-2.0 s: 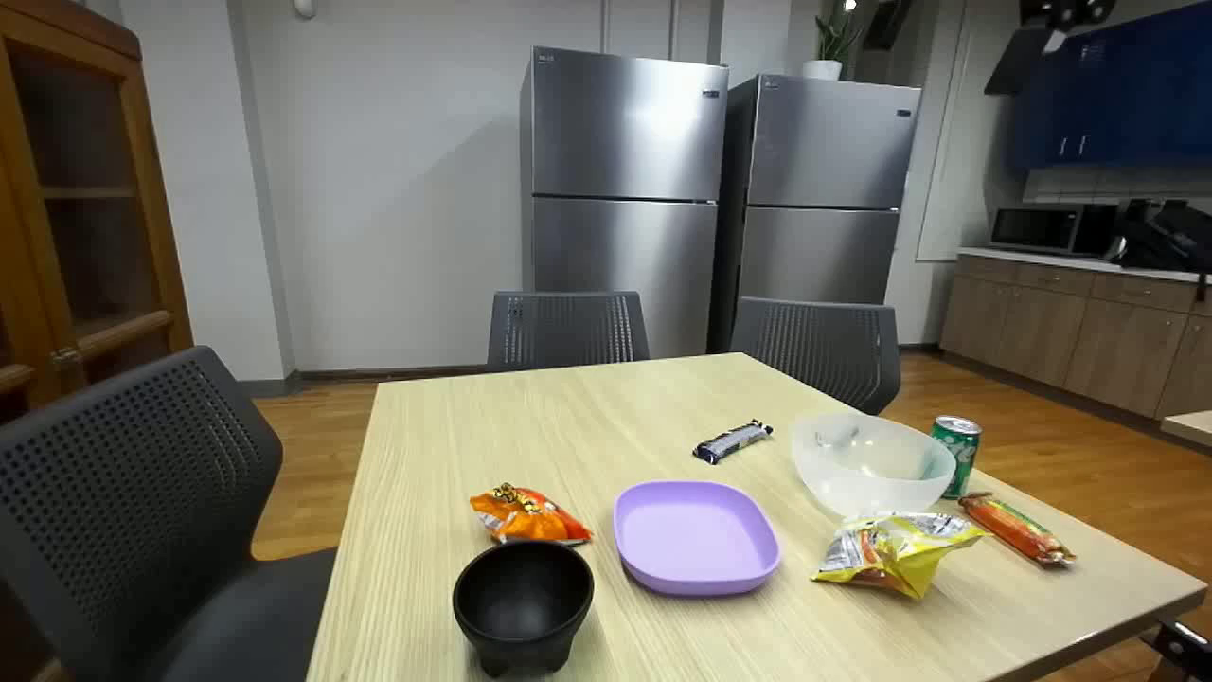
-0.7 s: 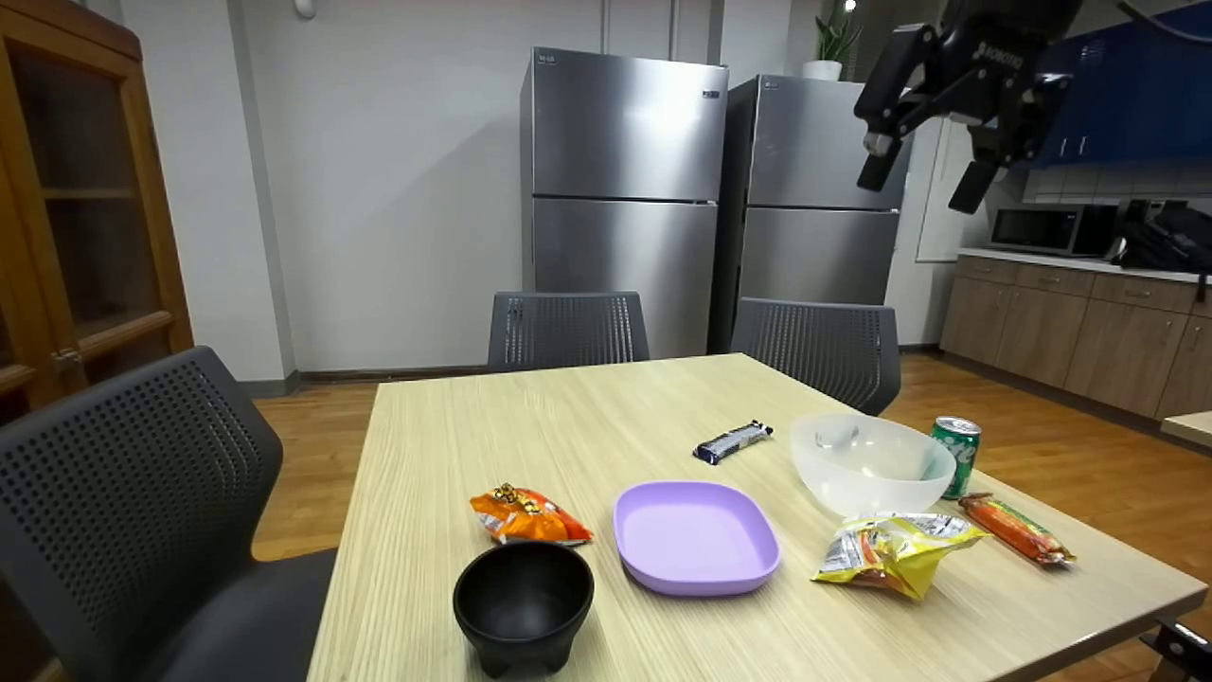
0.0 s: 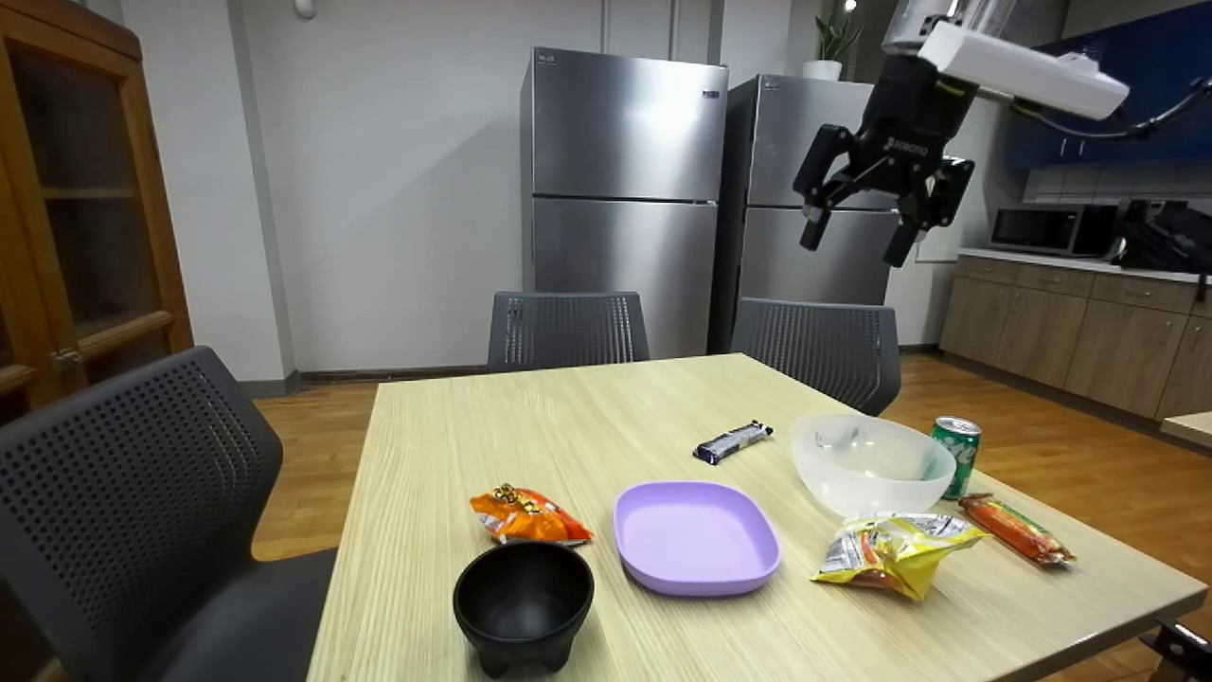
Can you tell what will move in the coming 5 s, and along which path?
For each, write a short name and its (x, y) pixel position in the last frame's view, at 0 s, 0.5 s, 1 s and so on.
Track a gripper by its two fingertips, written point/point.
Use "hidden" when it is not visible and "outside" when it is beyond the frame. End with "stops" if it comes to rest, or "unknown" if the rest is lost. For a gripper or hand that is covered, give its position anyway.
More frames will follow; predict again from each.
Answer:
gripper: (887, 261)/(812, 248) (846, 274)/(773, 262) (812, 282)/(743, 270) (804, 287)/(738, 275) (804, 291)/(738, 279) (792, 326)/(729, 315) (771, 352)/(712, 341) (766, 370)/(709, 361) (767, 395)/(711, 388) (761, 406)/(708, 400) (759, 422)/(708, 414)

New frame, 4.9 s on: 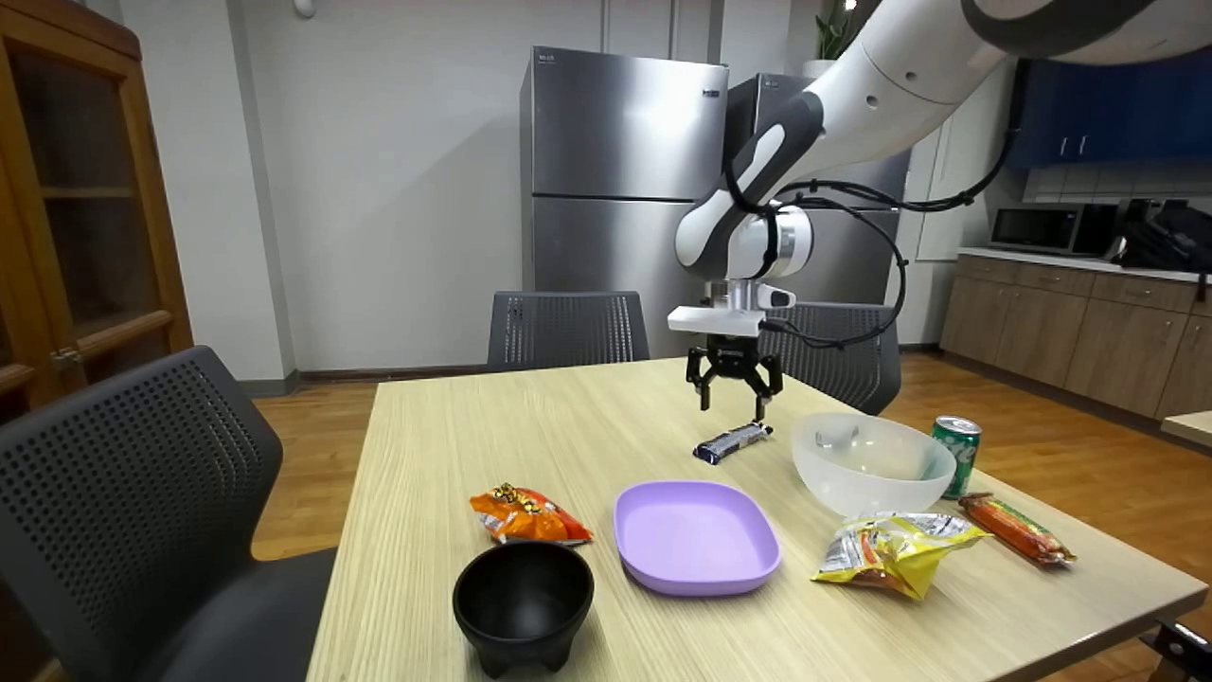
dark blue and silver snack bar: (733, 441) (733, 441) (733, 441) (735, 443) (735, 442) (734, 420) (735, 392) (739, 402) (749, 440) (758, 476) (763, 508)
gripper: (759, 419)/(708, 412) (759, 439)/(709, 430) (758, 449)/(709, 440) (747, 456)/(718, 449) (742, 455)/(723, 451) (742, 427)/(722, 425) (746, 399)/(723, 398) (753, 409)/(728, 409) (765, 449)/(736, 450) (781, 488)/(750, 491) (781, 515)/(750, 518)

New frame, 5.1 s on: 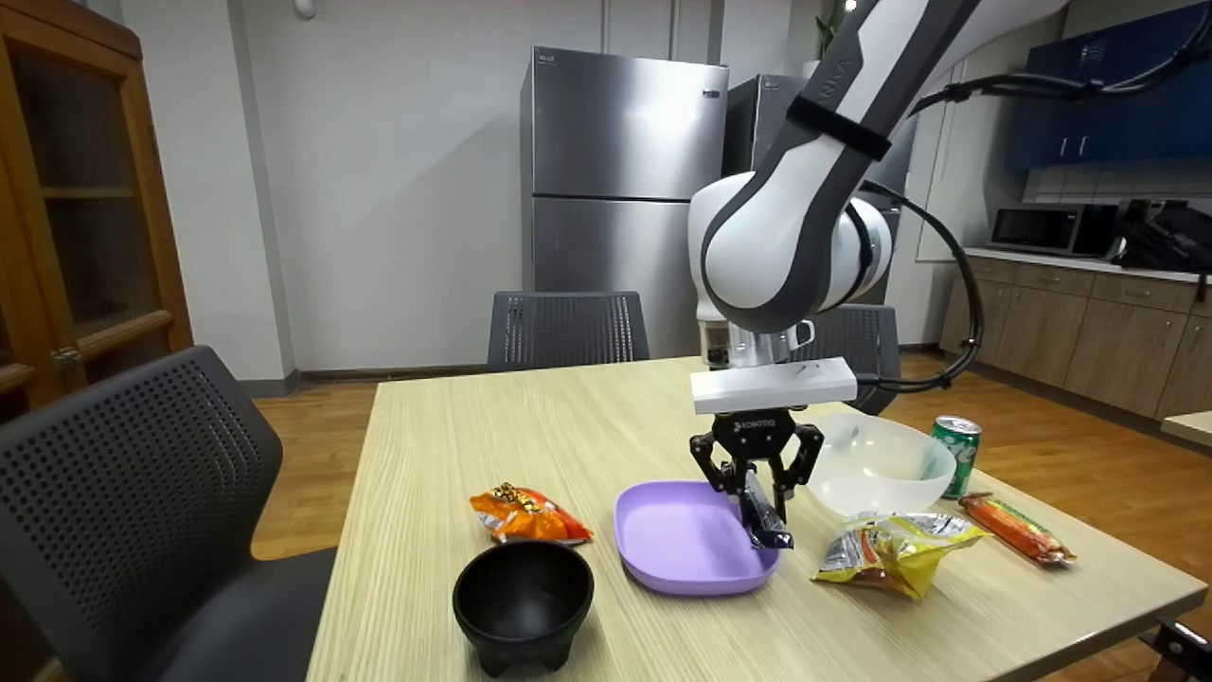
dark blue and silver snack bar: (761, 513) (740, 525) (729, 530) stops
gripper: (778, 519)/(747, 523) (764, 523)/(731, 528) (788, 487)/(715, 496) (835, 469)/(754, 475) (878, 486)/(793, 488) (878, 487)/(793, 489) (890, 500)/(803, 499) (912, 516)/(823, 511) (916, 526)/(826, 515) (924, 534)/(837, 516) (901, 543)/(859, 534)

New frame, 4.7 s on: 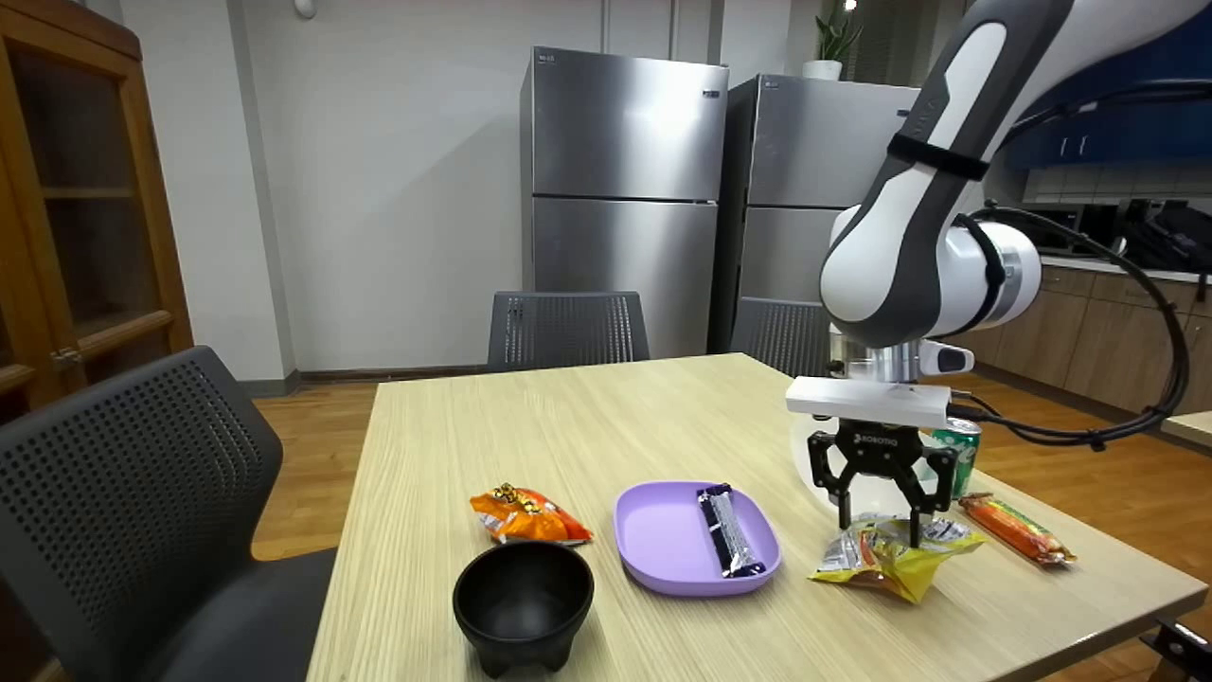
yellow chip bag: (896, 555) (895, 555) (893, 550) (887, 512) (878, 462) (879, 428) (885, 401) (886, 395) (888, 424) (892, 457) (892, 457)
gripper: (915, 540)/(847, 525) (888, 542)/(869, 538) (877, 537)/(877, 537) (873, 502)/(872, 502) (866, 445)/(865, 445) (861, 415)/(860, 415) (871, 383)/(870, 383) (873, 383)/(872, 383) (877, 393)/(866, 390) (893, 393)/(848, 379) (910, 378)/(850, 362)

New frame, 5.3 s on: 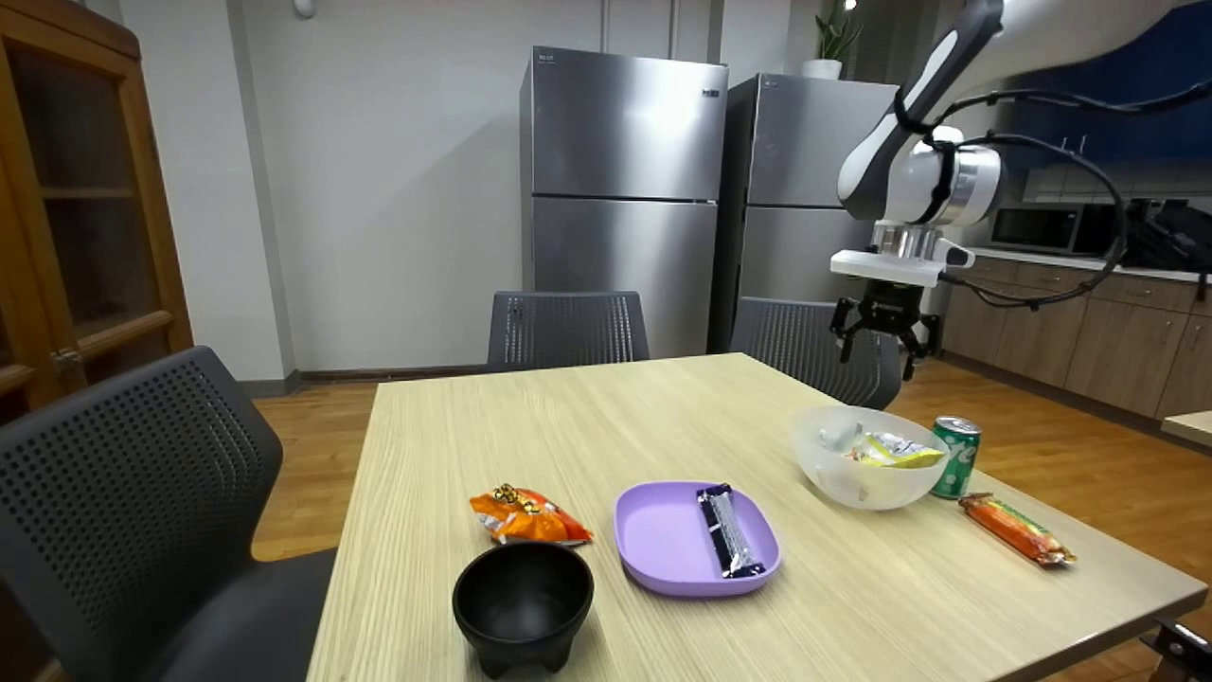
green and white snack bar: (839, 436) (839, 436) (839, 436) (839, 436) (839, 435) (841, 434) (842, 432) (851, 414) (866, 382) (871, 363) (853, 363)
gripper: (906, 380)/(847, 365) (886, 401)/(831, 387) (880, 418)/(827, 406) (876, 435)/(823, 425) (874, 442)/(821, 432) (862, 442)/(828, 435) (856, 439)/(835, 435) (867, 423)/(846, 419) (880, 387)/(858, 384) (887, 371)/(863, 367) (871, 368)/(846, 366)

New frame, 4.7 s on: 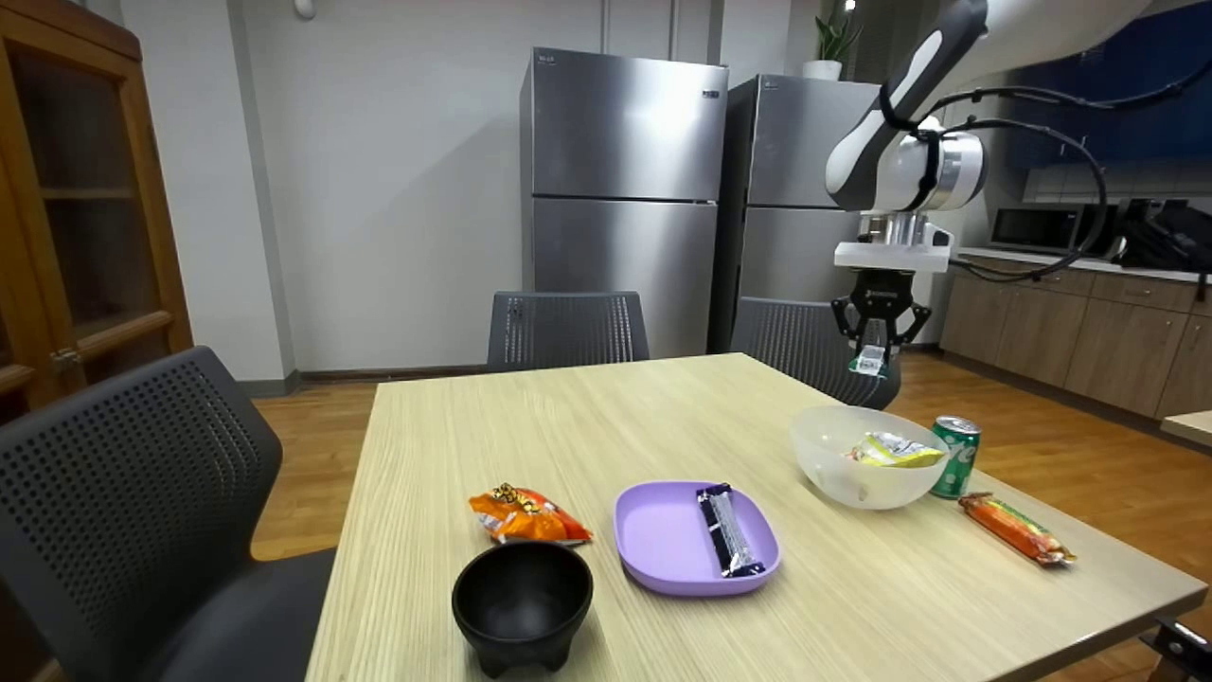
green and white snack bar: (871, 360) (845, 365) (807, 375) (787, 391) (761, 418) (734, 445) (726, 479) (724, 500) (711, 517) (687, 538) (686, 538)
gripper: (885, 368)/(860, 365) (858, 370)/(833, 369) (818, 382)/(792, 381) (794, 394)/(767, 393) (769, 416)/(742, 416) (740, 445)/(712, 446) (736, 482)/(709, 484) (734, 501)/(706, 505) (730, 504)/(703, 509) (738, 499)/(689, 508) (761, 483)/(692, 494)

